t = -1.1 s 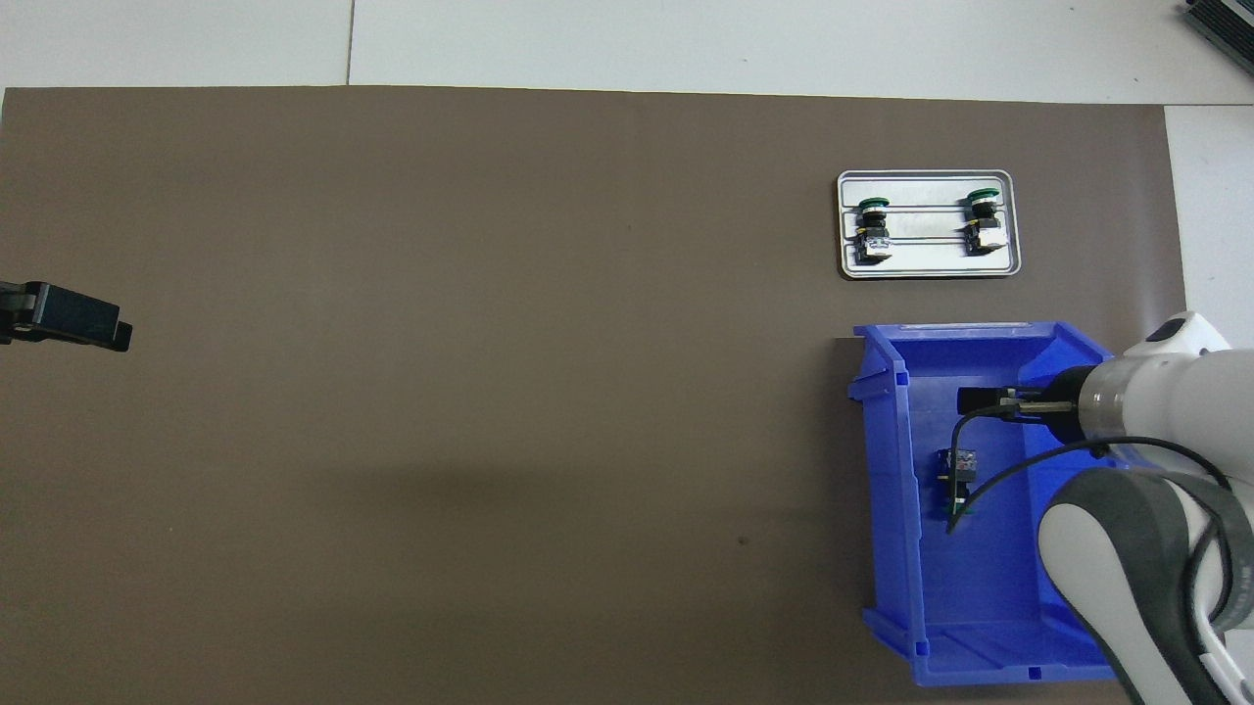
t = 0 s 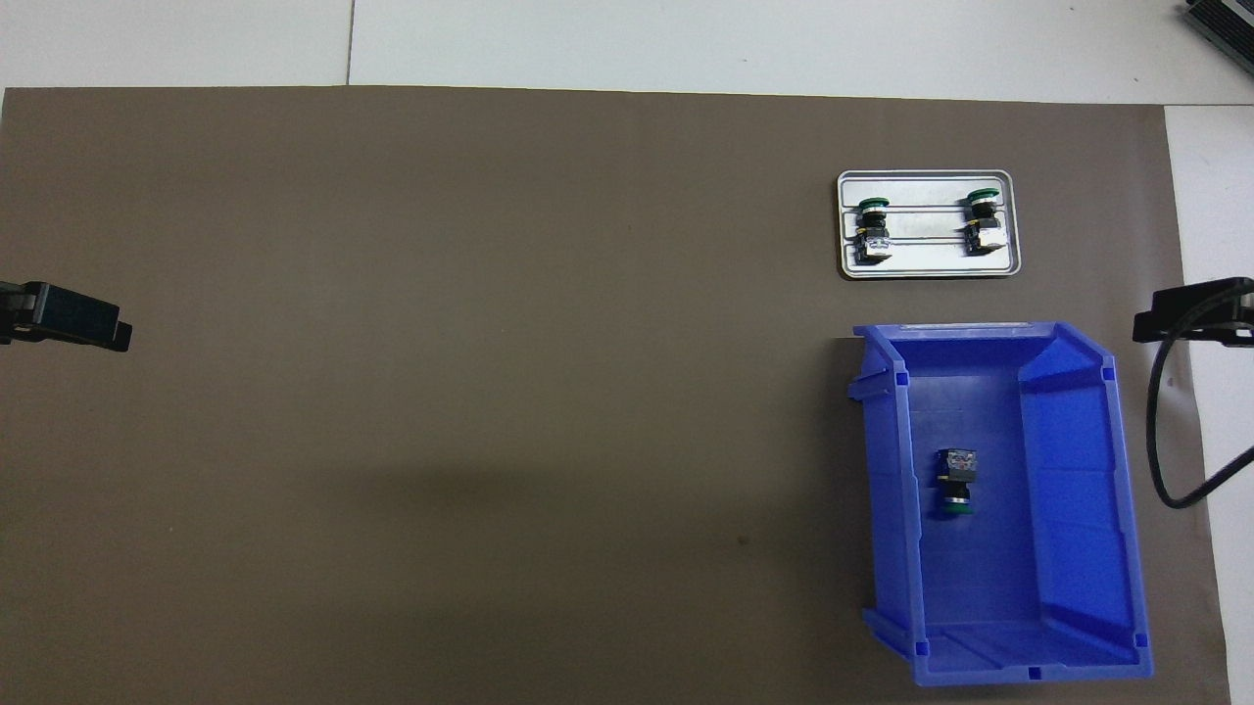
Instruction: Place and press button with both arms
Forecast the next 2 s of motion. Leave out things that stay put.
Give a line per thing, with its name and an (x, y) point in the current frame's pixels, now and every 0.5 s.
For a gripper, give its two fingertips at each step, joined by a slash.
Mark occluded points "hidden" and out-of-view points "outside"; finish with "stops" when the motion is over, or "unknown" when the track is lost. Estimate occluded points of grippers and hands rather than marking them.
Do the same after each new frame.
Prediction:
robot's right gripper: outside/(1144, 327) (1227, 337)/(1116, 320) (1235, 326)/(1121, 312) (1212, 327)/(1099, 312) (1193, 327)/(1080, 314)

